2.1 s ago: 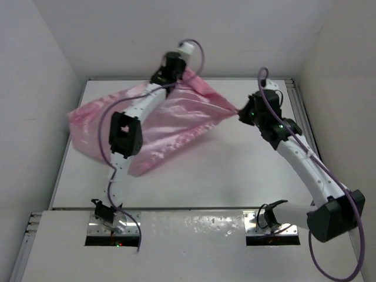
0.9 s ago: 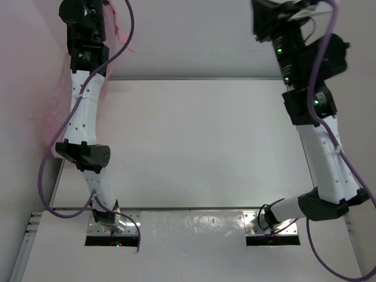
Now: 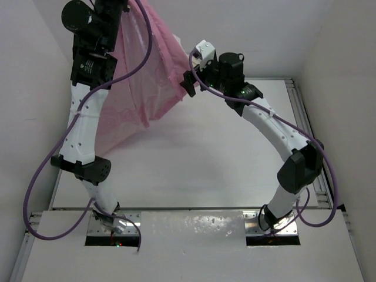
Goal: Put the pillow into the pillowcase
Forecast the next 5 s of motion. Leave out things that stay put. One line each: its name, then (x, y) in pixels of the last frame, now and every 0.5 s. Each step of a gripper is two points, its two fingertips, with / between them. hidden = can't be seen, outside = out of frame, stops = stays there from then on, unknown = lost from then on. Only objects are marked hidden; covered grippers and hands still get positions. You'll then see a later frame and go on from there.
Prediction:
pink satin pillowcase: (132, 82) (126, 87) (128, 88) (129, 87) (139, 81) (201, 55) (187, 69) (173, 89) (160, 66) (149, 58) (143, 54)
cream pillow: (147, 85) (146, 94) (153, 99) (152, 96) (146, 92) hidden hidden (170, 91) hidden hidden hidden
robot's left gripper: outside outside outside outside outside outside outside (131, 49)/(132, 49) outside outside outside
robot's right gripper: (181, 83)/(198, 68) (176, 106)/(191, 88) (153, 118)/(172, 102) (163, 105)/(185, 95) (202, 66)/(203, 66) outside outside (233, 0)/(234, 0) outside outside outside

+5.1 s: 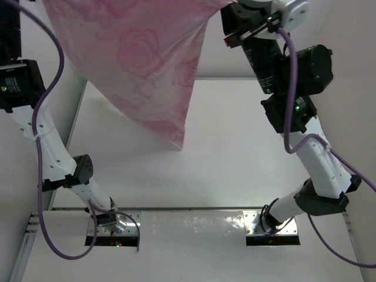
pink satin pillowcase: (141, 53) (102, 79) (79, 76) (113, 79) (114, 82) (69, 81) (79, 89) (160, 110) (210, 134) (216, 135) (211, 138)
robot's left gripper: outside outside outside outside outside outside outside (171, 16)/(172, 17) (244, 79)/(248, 82) (233, 63)/(250, 76) (223, 42)/(241, 56)
robot's right gripper: outside outside (128, 32)/(129, 32) (173, 44)/(174, 44) (168, 20)/(169, 19) (106, 57)/(106, 57) (124, 52)/(124, 52) (238, 92)/(238, 92) (287, 139)/(288, 139) (286, 126)/(307, 142) (244, 98)/(265, 103)

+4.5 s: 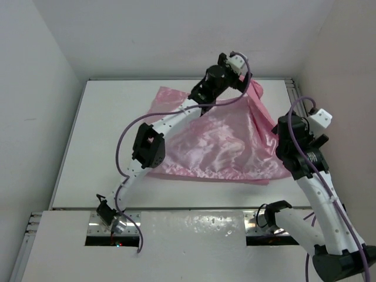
pink satin pillowcase: (216, 135) (211, 138) (211, 139) (211, 138) (210, 136) (207, 132) stops
robot's left gripper: (233, 63)/(250, 76) (223, 42)/(241, 56) (147, 96)/(164, 101) (163, 107)/(169, 109) (155, 112)/(156, 112) (129, 91)/(145, 94) (123, 96)/(136, 98) (137, 99)/(148, 101) (142, 100)/(142, 100) (136, 100)/(136, 100) (132, 92)/(133, 93)
robot's right gripper: (286, 126)/(307, 142) (244, 98)/(264, 103) (246, 95)/(248, 95) (291, 93)/(301, 98) (278, 94)/(296, 101) (273, 120)/(273, 120) (285, 157)/(285, 158) (270, 124)/(283, 129) (265, 83)/(279, 91) (281, 84)/(282, 86) (280, 85)/(290, 98)

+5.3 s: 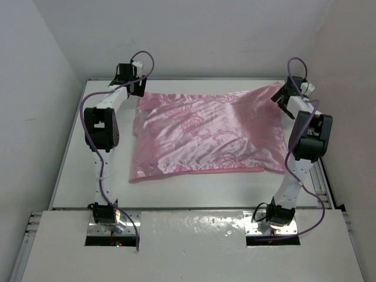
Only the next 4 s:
robot's left gripper: (127, 89)/(141, 92) (136, 97)/(151, 100) (146, 98)/(147, 98) (140, 97)/(140, 97) (128, 85)/(139, 86) (115, 91)/(131, 95) (130, 138)/(139, 141) (123, 139)/(133, 141) (102, 103)/(118, 106)
robot's right gripper: (277, 102)/(291, 115) (275, 136)/(290, 150) (284, 159)/(296, 177) (292, 175)/(293, 175) (298, 169)/(299, 171) (292, 156)/(302, 170) (276, 134)/(287, 143) (269, 153)/(279, 164) (294, 121)/(311, 137)

